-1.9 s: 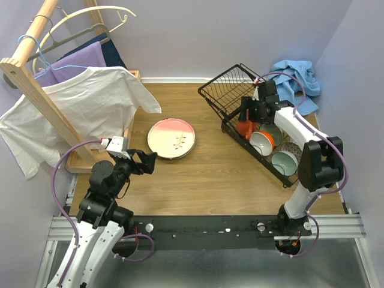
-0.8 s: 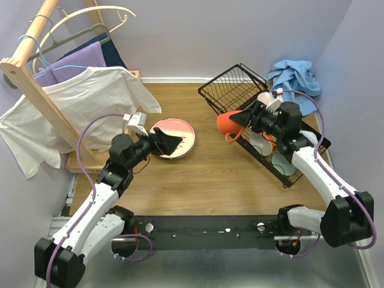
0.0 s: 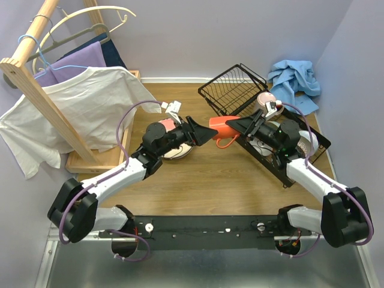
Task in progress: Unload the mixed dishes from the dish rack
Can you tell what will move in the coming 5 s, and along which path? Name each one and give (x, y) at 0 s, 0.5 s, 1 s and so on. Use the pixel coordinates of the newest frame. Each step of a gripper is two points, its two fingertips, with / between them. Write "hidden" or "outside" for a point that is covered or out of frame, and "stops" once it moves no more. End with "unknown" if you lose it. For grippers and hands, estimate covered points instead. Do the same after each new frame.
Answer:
orange mug: (224, 130) (223, 133) (223, 136) (211, 142) (182, 153) (159, 164) (150, 166) stops
robot's left gripper: (208, 129)/(217, 130) (218, 129)/(221, 128) (219, 131)/(220, 130) (209, 134)/(209, 134) (187, 144)/(187, 144) (162, 163)/(162, 163) (156, 162)/(156, 162) (150, 159)/(159, 160) (141, 154)/(162, 154) (134, 157)/(154, 157) (136, 156)/(156, 157)
robot's right gripper: (227, 122)/(229, 127) (227, 125)/(228, 131) (228, 127)/(229, 131) (227, 130)/(230, 135) (227, 130)/(236, 133) (231, 131)/(243, 133) (232, 134)/(246, 136) (235, 129)/(250, 130) (246, 114)/(266, 114) (265, 108)/(285, 108) (262, 103)/(279, 96)

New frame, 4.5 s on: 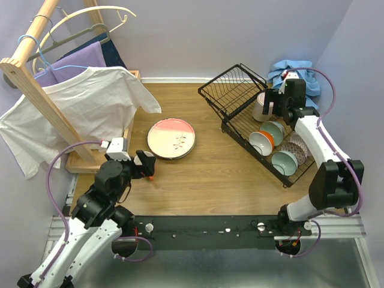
robot's left gripper: (134, 157)/(154, 157) (136, 156)/(156, 157) (138, 156)/(158, 157) (139, 155)/(158, 157) (138, 155)/(158, 157) (139, 156)/(159, 157) (140, 156)/(159, 157) (139, 156)/(159, 157) (140, 155)/(160, 157) (143, 155)/(162, 158) (161, 144)/(178, 147)
robot's right gripper: (265, 108)/(285, 108) (262, 103)/(279, 96) (257, 109)/(271, 99) (256, 114)/(270, 106) (259, 110)/(276, 108) (259, 113)/(276, 109) (256, 112)/(271, 106) (255, 112)/(270, 106) (257, 109)/(274, 104) (262, 100)/(280, 99) (258, 101)/(273, 104)

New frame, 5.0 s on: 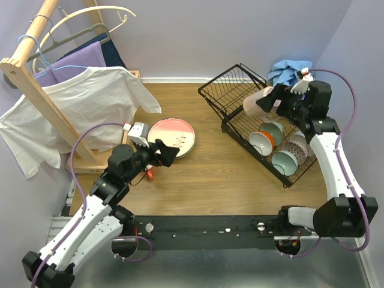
tall pale pink mug: (260, 103) (244, 118) (237, 125) (235, 126) (223, 130) (206, 135) (180, 151) (168, 165) (166, 168) stops
robot's left gripper: (162, 144)/(178, 147) (189, 131)/(203, 136) (213, 127)/(225, 131) (228, 129)/(231, 130) (230, 129)/(230, 129) (206, 137)/(206, 137) (184, 152)/(184, 152) (175, 169)/(175, 169) (175, 169)/(175, 169) (166, 163)/(183, 167) (161, 150)/(182, 154)
robot's right gripper: (258, 101)/(273, 104) (246, 116)/(253, 121) (242, 121)/(244, 127) (239, 124)/(239, 130) (241, 122)/(238, 129) (238, 125)/(240, 130) (238, 123)/(247, 126) (238, 126)/(248, 131) (239, 129)/(251, 133) (246, 125)/(262, 128) (258, 118)/(278, 119)

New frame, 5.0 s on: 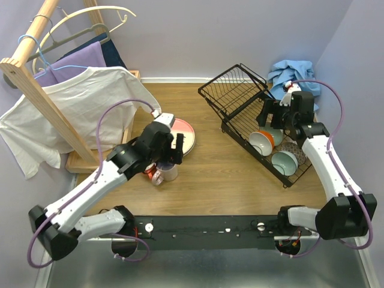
mint green bowl: (272, 134) (272, 134) (272, 134) (272, 134) (273, 134) (273, 134) (276, 129) (276, 124) (271, 122) (263, 121) (252, 124)
robot's left gripper: (161, 150)/(182, 154) (153, 154)/(173, 160) (154, 151)/(173, 158) (153, 150)/(173, 157) (154, 150)/(173, 157) (155, 150)/(174, 158) (155, 150)/(174, 157) (156, 149)/(175, 157) (168, 135)/(187, 142) (186, 127)/(203, 132) (209, 124)/(226, 126)
robot's right gripper: (258, 118)/(278, 119) (272, 117)/(289, 120) (269, 120)/(282, 121) (267, 128)/(279, 128) (267, 128)/(277, 127) (267, 128)/(277, 126) (270, 123)/(282, 121) (270, 118)/(284, 118) (274, 107)/(288, 109) (267, 109)/(277, 113) (254, 117)/(260, 121)

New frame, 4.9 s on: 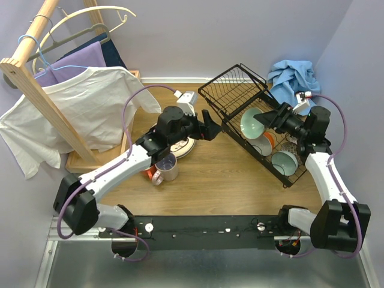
mint green bowl: (254, 123) (243, 128) (237, 131) (230, 134) (214, 150) (204, 163) (202, 162) stops
robot's left gripper: (205, 124)/(221, 127) (223, 130)/(236, 130) (233, 131)/(233, 131) (220, 135)/(220, 135) (201, 149)/(201, 149) (193, 160)/(193, 160) (187, 157)/(194, 159) (180, 140)/(199, 145) (163, 151)/(182, 158) (156, 151)/(176, 158) (157, 150)/(176, 156)
robot's right gripper: (256, 116)/(263, 120) (246, 121)/(250, 125) (244, 121)/(248, 125) (242, 125)/(249, 128) (245, 126)/(257, 128) (247, 129)/(261, 132) (251, 126)/(267, 128) (256, 124)/(274, 126) (257, 130)/(274, 131) (258, 135)/(271, 136) (255, 135)/(266, 137)

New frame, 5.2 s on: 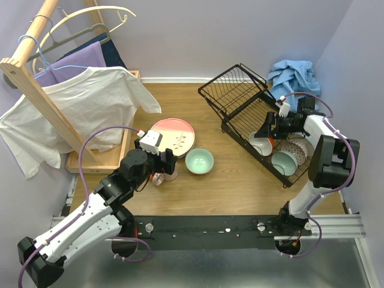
orange bowl with white inside: (262, 143) (262, 143) (263, 142) (262, 139) (259, 128) (247, 126) (237, 130) (233, 132) (232, 133) (218, 141) (208, 154)
robot's left gripper: (157, 149)/(176, 156) (157, 148)/(177, 155) (158, 147)/(177, 153) (158, 147)/(177, 153) (159, 147)/(177, 153) (171, 136)/(189, 141) (196, 129)/(213, 134) (213, 128)/(226, 130) (224, 130)/(224, 130) (209, 137)/(209, 137) (195, 152)/(195, 152)
robot's right gripper: (255, 136)/(266, 138) (256, 135)/(265, 135) (254, 136)/(265, 134) (254, 133)/(266, 130) (253, 121)/(266, 120) (244, 115)/(253, 118) (239, 120)/(244, 123) (238, 121)/(240, 124) (236, 123)/(238, 126) (235, 124)/(242, 126) (236, 128)/(245, 130)

